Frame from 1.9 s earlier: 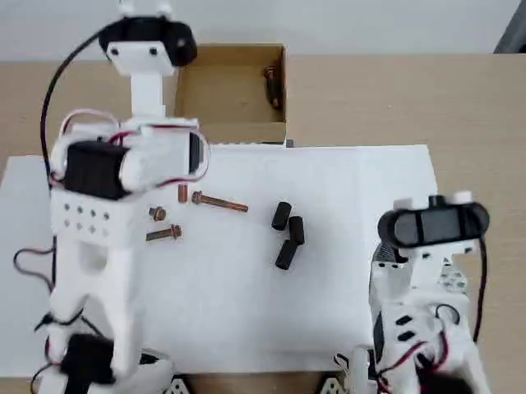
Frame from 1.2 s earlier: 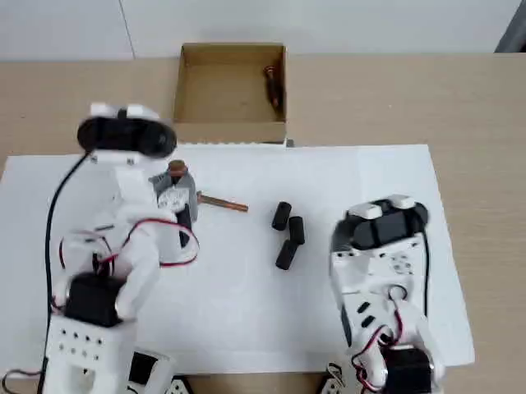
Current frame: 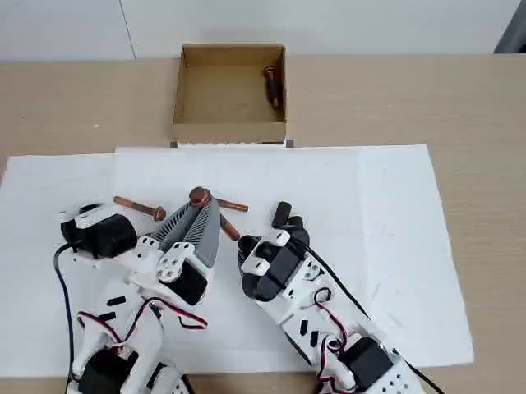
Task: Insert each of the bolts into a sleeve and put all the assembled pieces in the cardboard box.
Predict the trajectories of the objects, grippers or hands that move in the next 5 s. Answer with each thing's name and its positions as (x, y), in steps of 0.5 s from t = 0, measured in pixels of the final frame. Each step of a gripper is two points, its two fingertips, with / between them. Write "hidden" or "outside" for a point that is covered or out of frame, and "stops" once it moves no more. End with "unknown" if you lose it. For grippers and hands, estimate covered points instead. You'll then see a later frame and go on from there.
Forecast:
copper flange bolt: (217, 217) (223, 222) (231, 232) (242, 245) (252, 251) (283, 241) (297, 234) (295, 181) (274, 103) (261, 93) hidden
black sleeve: (251, 248) (245, 252) (244, 253) (245, 251) (250, 249) (281, 238) (296, 231) (293, 176) (273, 99) (260, 89) hidden
left gripper: (194, 201)/(214, 198) (200, 205)/(220, 203) (207, 213)/(232, 213) (213, 224)/(247, 228) (209, 225)/(247, 232) (168, 220)/(186, 224) (155, 224)/(165, 227) (160, 229)/(170, 231) stops
right gripper: (240, 253)/(258, 239) (234, 252)/(252, 236) (232, 252)/(250, 235) (234, 253)/(252, 235) (239, 252)/(257, 234) (268, 237)/(288, 225) (282, 229)/(302, 220) (282, 177)/(302, 171) (263, 103)/(282, 97) (252, 94)/(270, 86) (248, 95)/(268, 85)

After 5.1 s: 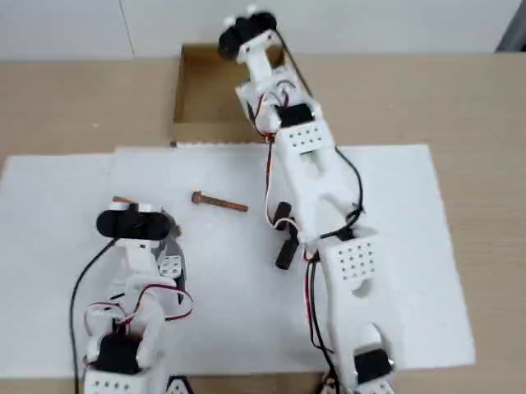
black sleeve: (297, 230) (297, 230) (297, 230) (297, 230) (297, 230) (297, 230) (297, 230) (298, 230) (300, 229) (309, 225) hidden
right gripper: (249, 95)/(271, 85) (254, 91)/(277, 83) (262, 103)/(285, 97) (270, 138)/(293, 133) (280, 191)/(304, 190) (285, 221)/(310, 219) (287, 230)/(311, 227) (289, 231)/(309, 228) (292, 231)/(308, 228) (304, 226)/(322, 223) (356, 220)/(377, 221)

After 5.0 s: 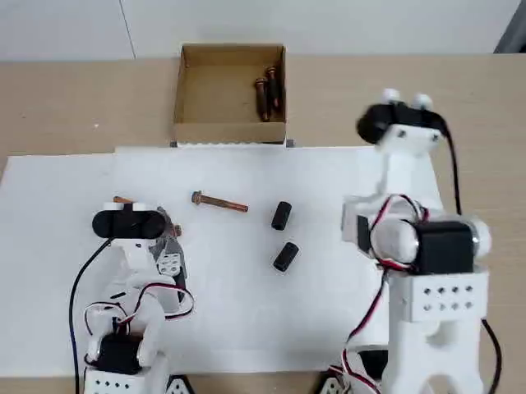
copper flange bolt: (154, 236) (154, 236) (154, 236) (154, 236) (154, 236) (154, 236) (154, 236) (153, 236) (153, 236) (167, 221) (185, 201)
black sleeve: hidden (377, 245) (378, 245) (373, 245) (369, 242) (368, 239) (368, 235) (367, 235) (367, 235) (374, 242) (383, 251)
left gripper: (159, 225)/(169, 227) (143, 209)/(154, 210) (136, 192)/(149, 193) (139, 197)/(153, 211) (144, 207)/(156, 230) (148, 211)/(159, 234) (152, 214)/(161, 239) (155, 220)/(163, 239) (159, 226)/(164, 238) (171, 207)/(180, 216) (185, 182)/(199, 189)
right gripper: (355, 218)/(376, 220) (363, 238)/(385, 241) (366, 246)/(388, 250) (362, 245)/(384, 249) (358, 243)/(380, 246) (357, 240)/(379, 243) (356, 237)/(378, 240) (356, 236)/(378, 240) (356, 236)/(378, 240) (361, 241)/(385, 243) (368, 247)/(394, 248)

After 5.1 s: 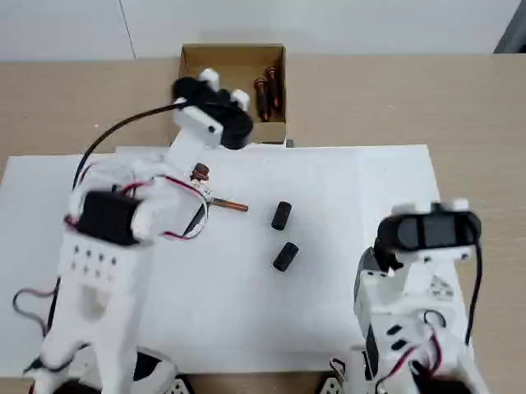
copper flange bolt: (188, 197) (192, 178) (200, 188) (216, 203) (224, 209) (225, 210) (230, 215) (237, 220) (246, 230) (257, 235) (268, 232)
black sleeve: (385, 253) (372, 233) (307, 218) (274, 231) (259, 233) (258, 231) (256, 232) (254, 234) (253, 235) (256, 233) (265, 230)
left gripper: (187, 177)/(203, 183) (187, 163)/(204, 163) (180, 174)/(199, 169) (195, 191)/(215, 185) (202, 198)/(223, 192) (203, 200)/(224, 193) (208, 204)/(229, 198) (216, 209)/(236, 204) (225, 216)/(244, 215) (219, 214)/(238, 217) (186, 196)/(209, 202)
right gripper: (369, 249)/(395, 249) (360, 224)/(383, 225) (294, 220)/(316, 213) (262, 235)/(282, 223) (247, 237)/(267, 222) (246, 235)/(266, 220) (245, 236)/(265, 221) (243, 239)/(262, 222) (242, 238)/(260, 221) (245, 235)/(263, 218) (253, 228)/(273, 213)

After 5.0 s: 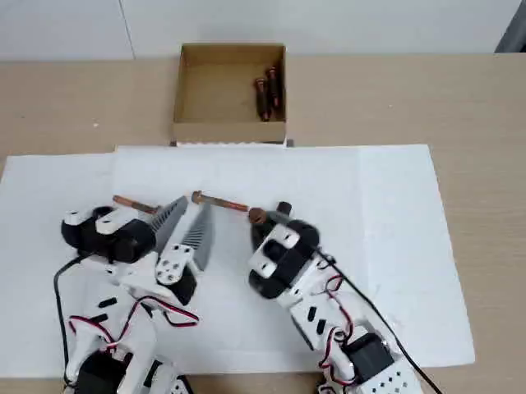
copper flange bolt: (268, 232) (316, 221) (334, 206) (309, 130) (284, 90) hidden (221, 102) (199, 102) (188, 102) stops
black sleeve: (265, 230) (314, 217) (333, 202) (307, 123) (284, 85) hidden (222, 97) (200, 94) (189, 94) stops
left gripper: (186, 196)/(209, 202) (160, 214)/(168, 216) (151, 227)/(161, 229) (159, 231)/(169, 232) stops
right gripper: (253, 228)/(273, 213) (299, 216)/(322, 206) (317, 199)/(340, 194) (296, 127)/(318, 122) (270, 89)/(288, 82) (251, 92)/(270, 77) (251, 99)/(273, 78) (265, 121)/(287, 105) (271, 164)/(295, 154) (265, 207)/(292, 199) (265, 214)/(291, 205)

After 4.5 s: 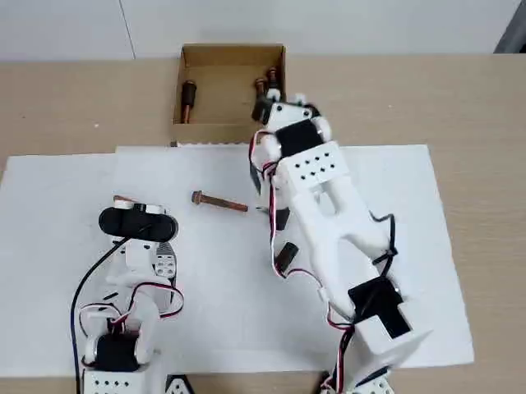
black sleeve: (281, 216) (281, 216) (280, 216) (276, 216) hidden (337, 205) (360, 255) (369, 259) (369, 255) stops
left gripper: (156, 231)/(166, 232) (156, 231)/(166, 232) (156, 231)/(166, 232) (156, 231)/(166, 232) (156, 231)/(166, 232) (145, 228)/(155, 231) (119, 225)/(130, 227) (109, 199)/(122, 202) (104, 192)/(117, 204) (107, 187)/(117, 208) (135, 195)/(136, 221)
right gripper: (265, 207)/(292, 199) (265, 214)/(291, 205) (265, 219)/(289, 211) (267, 218)/(285, 213) (274, 177)/(293, 172) (321, 206)/(348, 209) (345, 256)/(372, 264) (354, 259)/(381, 269) (354, 255)/(381, 266) stops

